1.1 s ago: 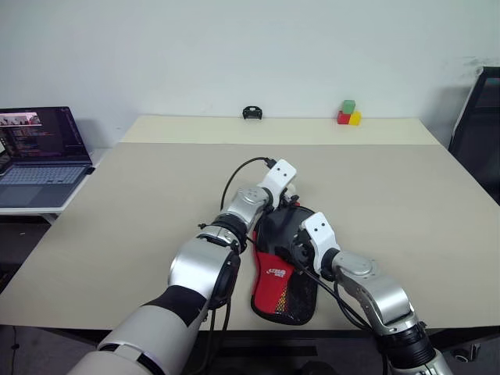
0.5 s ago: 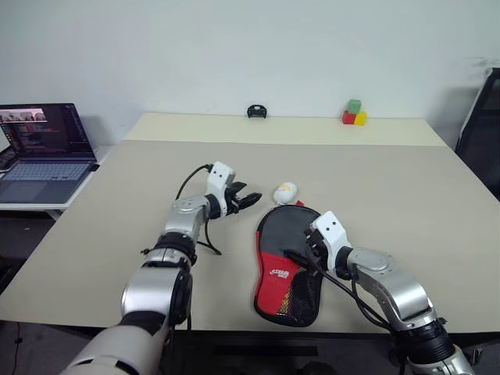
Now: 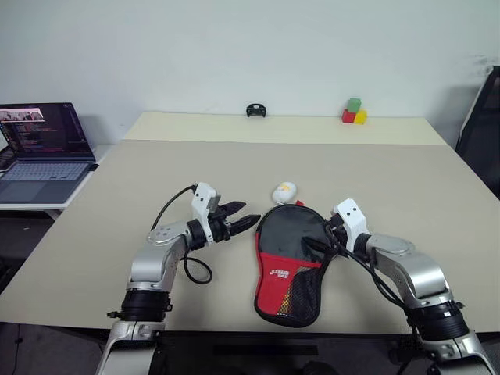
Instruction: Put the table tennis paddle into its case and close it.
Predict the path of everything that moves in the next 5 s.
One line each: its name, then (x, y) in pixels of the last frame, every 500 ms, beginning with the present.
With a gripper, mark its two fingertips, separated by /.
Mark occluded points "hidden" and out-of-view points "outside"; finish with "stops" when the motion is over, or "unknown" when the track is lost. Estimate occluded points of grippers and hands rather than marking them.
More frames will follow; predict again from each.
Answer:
white plush zipper charm: (284, 193) (284, 192) (283, 192) (283, 192) (285, 193) (284, 192) (281, 193) (297, 193) (316, 192) (335, 192) (355, 219)
left gripper: (246, 203)/(261, 216) (264, 209)/(277, 226) (276, 217)/(288, 236) (279, 227)/(292, 245) (281, 227)/(294, 245) (279, 228)/(291, 248) (276, 229)/(289, 249) (276, 228)/(289, 248) (277, 227)/(290, 246) (278, 226)/(291, 244) (284, 224)/(297, 244)
right gripper: (322, 223)/(302, 238) (324, 213)/(305, 231) (333, 205)/(317, 227) (325, 192)/(308, 210) (299, 175)/(280, 187) (282, 175)/(270, 191) (277, 184)/(272, 196) (294, 185)/(290, 196) (315, 185)/(311, 195) (335, 185)/(331, 195) (359, 213)/(353, 221)

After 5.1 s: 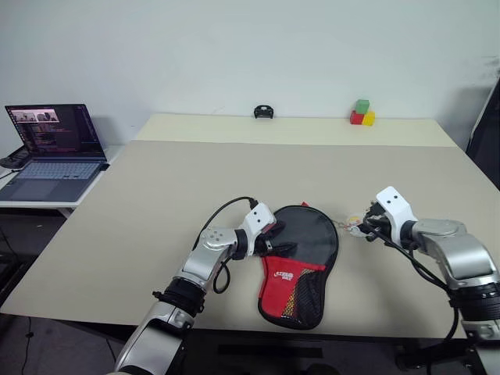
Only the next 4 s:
white plush zipper charm: (359, 224) (356, 254) (351, 289) (345, 325) (334, 351) (322, 353) (325, 354) (314, 349) (302, 344)
left gripper: (285, 224)/(298, 245) (287, 225)/(299, 246) (289, 226)/(301, 247) (291, 227)/(302, 248) (291, 227)/(302, 248) (292, 227)/(304, 248) (288, 226)/(300, 246) (261, 217)/(275, 235) (234, 209)/(250, 223)
right gripper: (363, 218)/(357, 227) (364, 246)/(357, 256) (360, 280)/(354, 293) (355, 315)/(351, 330) (342, 336)/(339, 355) (328, 332)/(325, 355) (331, 303)/(329, 325) (341, 249)/(336, 266) (351, 195)/(342, 206)

